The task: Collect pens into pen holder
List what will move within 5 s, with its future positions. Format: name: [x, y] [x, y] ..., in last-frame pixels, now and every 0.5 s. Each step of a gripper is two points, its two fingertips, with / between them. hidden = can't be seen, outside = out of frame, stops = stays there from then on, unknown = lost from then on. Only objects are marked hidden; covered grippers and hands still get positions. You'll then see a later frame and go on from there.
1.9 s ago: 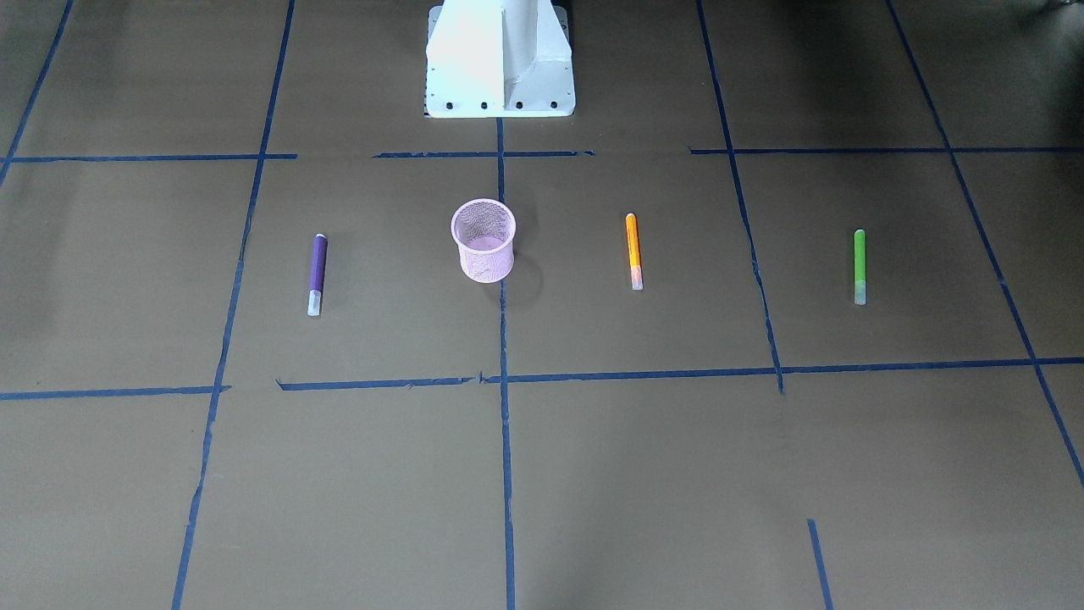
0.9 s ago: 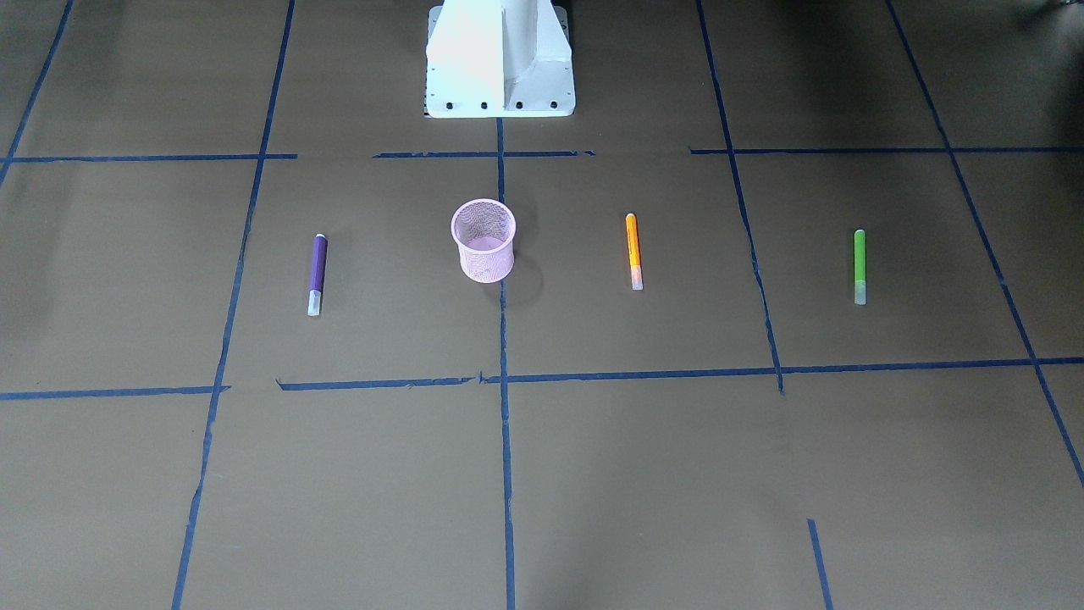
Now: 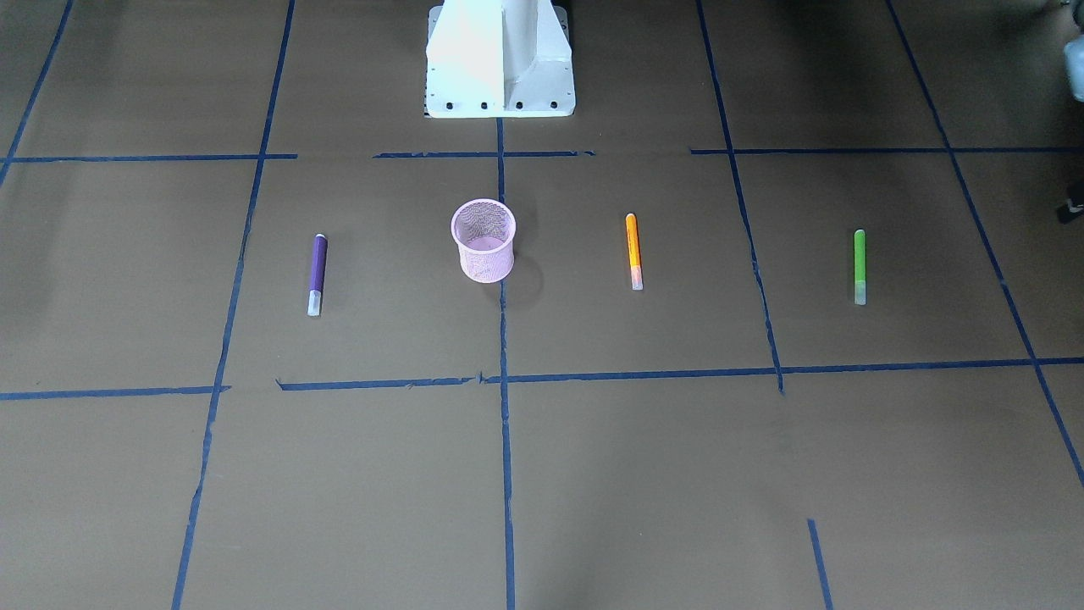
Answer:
robot's left gripper: outside/[1062, 218] [1038, 243]/[975, 237] [984, 260]/[922, 250] [968, 264]/[905, 252] [961, 264]/[900, 252] [939, 271]/[880, 257] [918, 297]/[863, 279] [902, 304]/[847, 284] [897, 302]/[842, 282] [894, 300]/[841, 280] [881, 297]/[844, 283]

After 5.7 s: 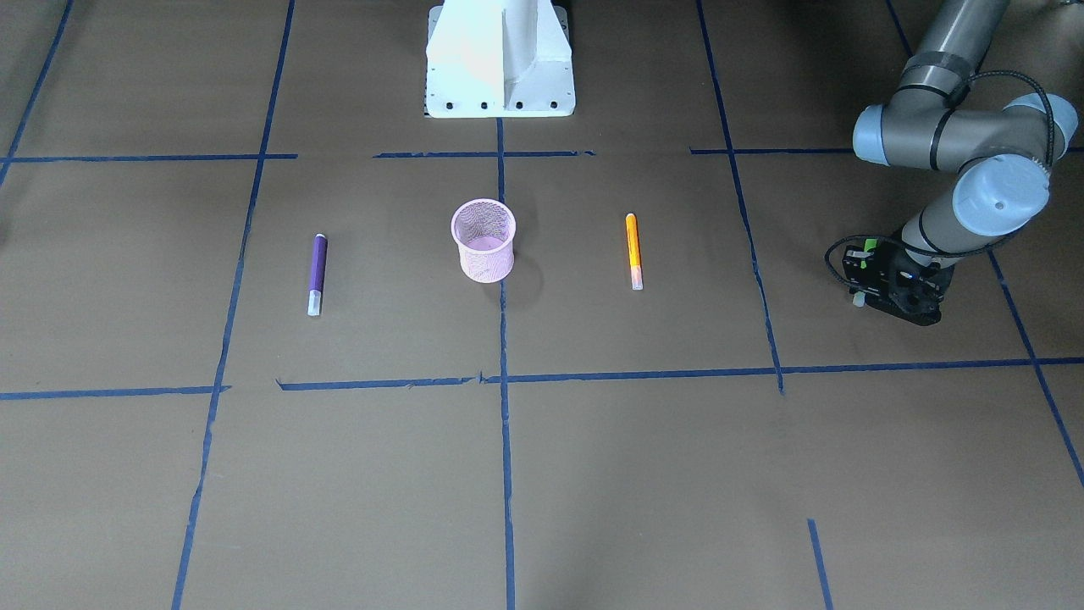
green pen: [864, 271] [861, 281] [834, 290] [745, 297] [649, 288] [548, 268] [513, 248] [491, 228] [486, 230] [485, 239] [484, 247]
robot's left gripper: [863, 294]/[852, 290] [860, 293]/[849, 289] [838, 324]/[826, 318] [755, 333]/[741, 328] [655, 322]/[642, 316] [543, 296]/[530, 288] [479, 254]/[467, 245] [475, 243]/[465, 234] [483, 248]/[474, 241] [480, 248]/[467, 237] [499, 249]/[450, 209]

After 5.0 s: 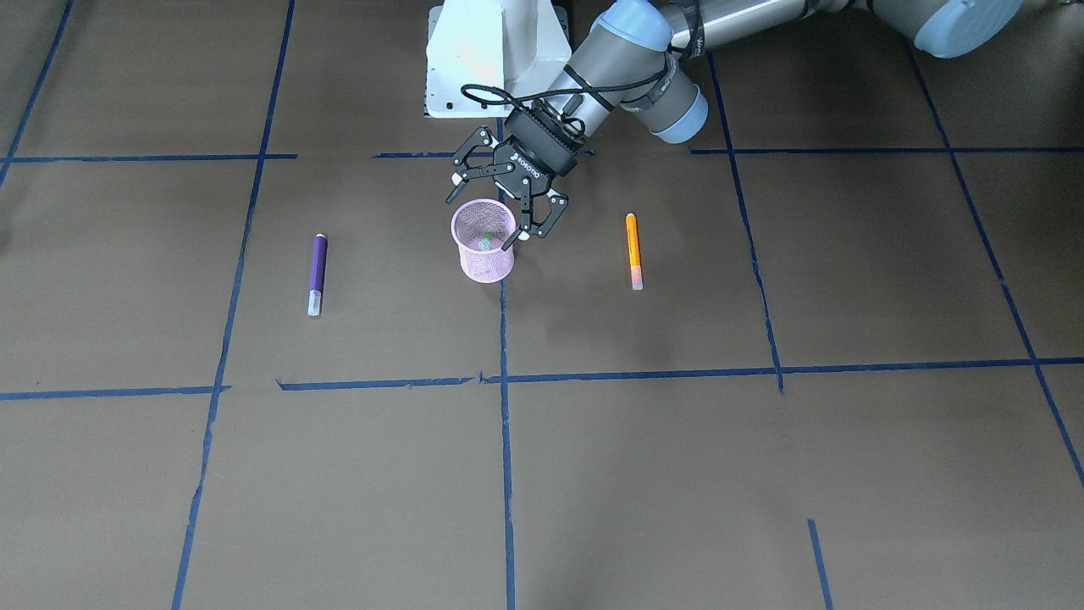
robot's left gripper: [498, 249]/[450, 209] [548, 262]/[489, 225] [625, 280]/[561, 250] [677, 282]/[610, 256] [693, 285]/[627, 263] [702, 277]/[640, 264] [679, 256]/[621, 246] [674, 259]/[619, 251] [673, 268]/[619, 260] [668, 272]/[614, 266] [665, 273]/[611, 266]
robot's right gripper: outside outside outside outside outside outside outside outside outside [17, 259]/[4, 263] [135, 256]/[123, 261]

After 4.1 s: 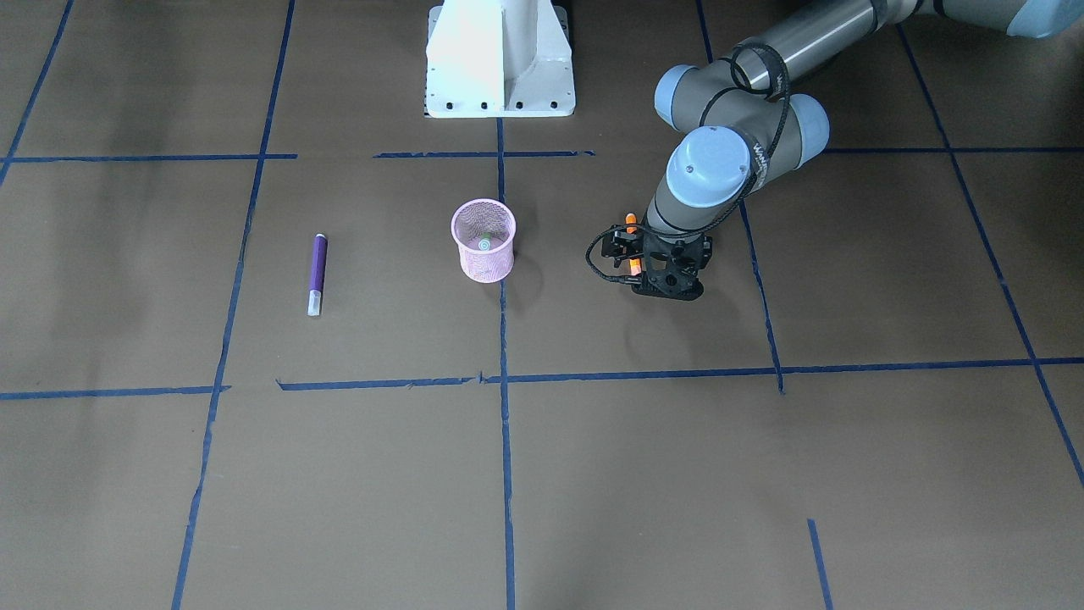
yellow pen: hidden [66, 244] [174, 252] [323, 244] [439, 220] [469, 214] [477, 223] [483, 232] [488, 240] stops
robot's right gripper: outside [38, 256]/[26, 261] [179, 260]/[166, 265] [353, 255]/[339, 261] [455, 222]/[442, 227] [483, 213]/[471, 217] [490, 229]/[479, 232] [498, 233]/[476, 240] [515, 219]/[453, 237] [487, 222]/[419, 240] [402, 252]/[329, 265]

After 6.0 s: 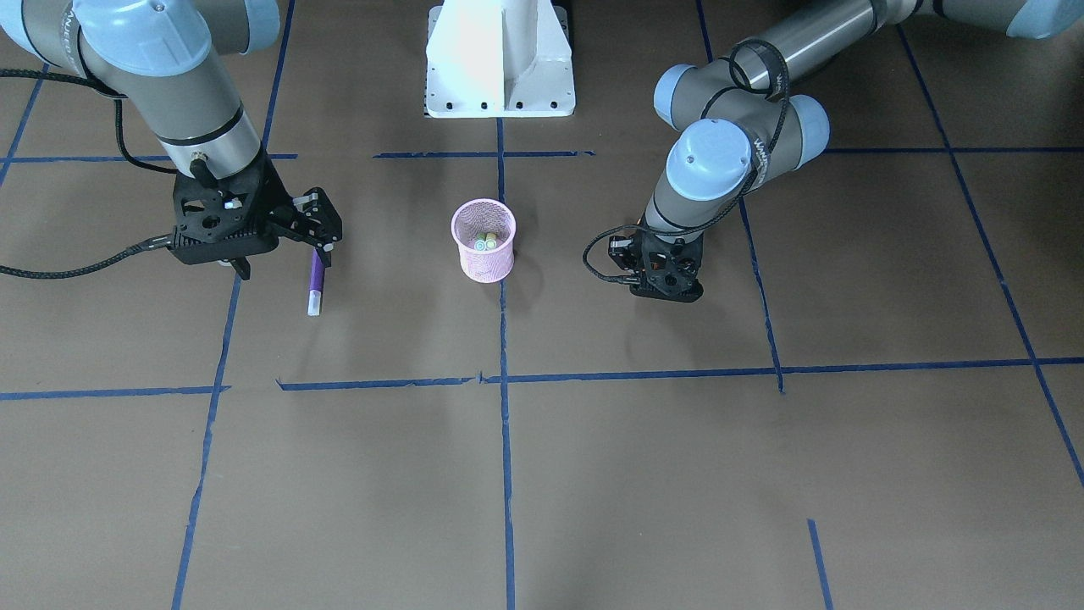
orange pen: hidden hidden hidden [562, 247] [522, 233] [516, 230] [509, 228] [504, 223] [502, 226] [498, 232] [493, 239]
robot's left gripper: [644, 279]/[634, 277] [646, 283]/[635, 281] [613, 272]/[600, 269] [574, 268]/[561, 263] [522, 247]/[509, 241] [512, 243]/[499, 236] [516, 242]/[504, 236] [511, 235]/[499, 230] [510, 238]/[498, 234] [508, 238]/[497, 234] [516, 236]/[484, 223]
robot's right gripper: [326, 264]/[251, 276] [318, 285]/[248, 292] [326, 292]/[261, 295] [342, 285]/[280, 288] [343, 289]/[283, 292] [353, 297]/[293, 302] stops

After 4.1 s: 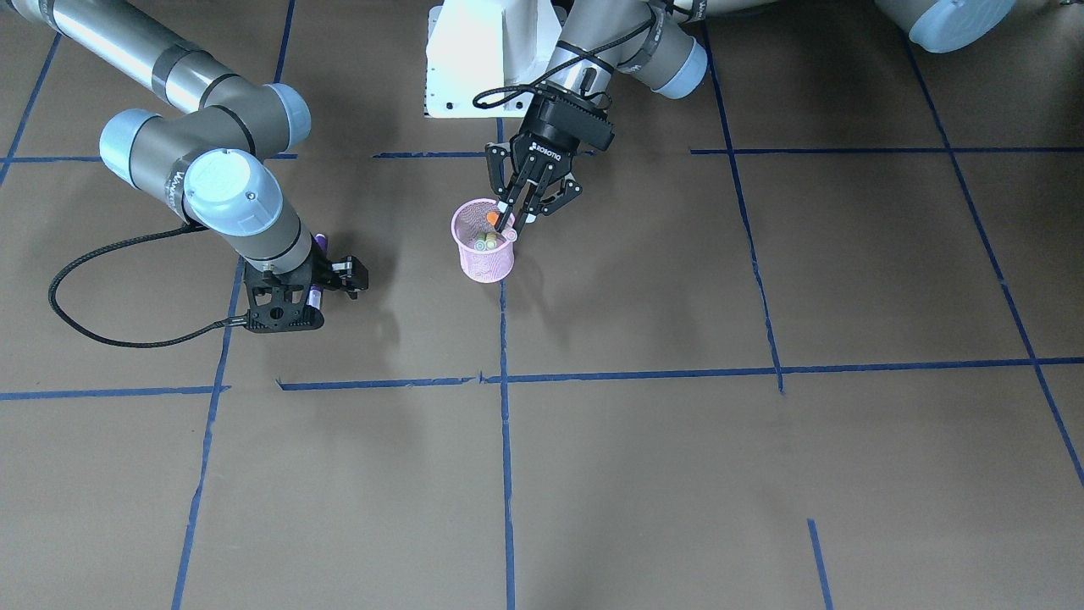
purple pen: [317, 274] [317, 274] [317, 274] [317, 274] [318, 274] [324, 273] [329, 273] [331, 271] [347, 278] [366, 286] [378, 291]
robot's left gripper: [509, 239]/[498, 234] [507, 237]/[496, 233] [521, 235]/[478, 217] [529, 228]/[470, 202] [561, 254]/[498, 231] [667, 291]/[600, 274] [816, 304]/[747, 289] [986, 313]/[913, 300] outside/[1068, 281] outside outside
robot's right gripper: [356, 295]/[296, 300] [356, 296]/[296, 300] [356, 296]/[297, 300] [357, 296]/[297, 298] [349, 298]/[306, 299] [337, 299]/[320, 300] [337, 297]/[327, 297] [339, 295]/[327, 296] [340, 298]/[328, 299] [357, 309]/[344, 311] [405, 313]/[392, 314]

